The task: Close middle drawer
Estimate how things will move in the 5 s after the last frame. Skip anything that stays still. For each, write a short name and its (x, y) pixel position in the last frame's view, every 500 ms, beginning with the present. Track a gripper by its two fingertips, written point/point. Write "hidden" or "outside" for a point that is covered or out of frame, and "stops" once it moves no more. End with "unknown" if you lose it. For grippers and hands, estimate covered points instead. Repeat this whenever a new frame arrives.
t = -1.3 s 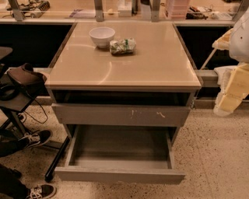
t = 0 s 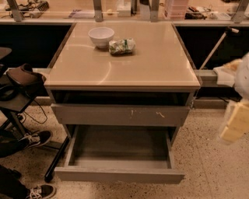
robot gripper: (222, 67)/(223, 141) (227, 107)/(221, 174) (226, 137)/(217, 197) (225, 145)/(217, 197) (223, 169)/(215, 197) (216, 178)/(210, 197) (210, 187)/(206, 197) outside outside outside outside

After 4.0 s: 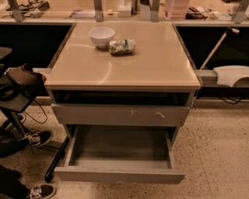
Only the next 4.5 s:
gray drawer: (121, 154) (121, 154) (121, 154) (121, 153) (121, 151) (121, 149) (121, 141) (121, 141) (121, 137) (121, 131)
robot gripper: outside outside outside (146, 179)/(151, 197) (147, 176)/(152, 197) (148, 174)/(152, 197) (143, 165)/(148, 197) (145, 162)/(148, 197) (145, 154)/(147, 192) (138, 144)/(139, 175)

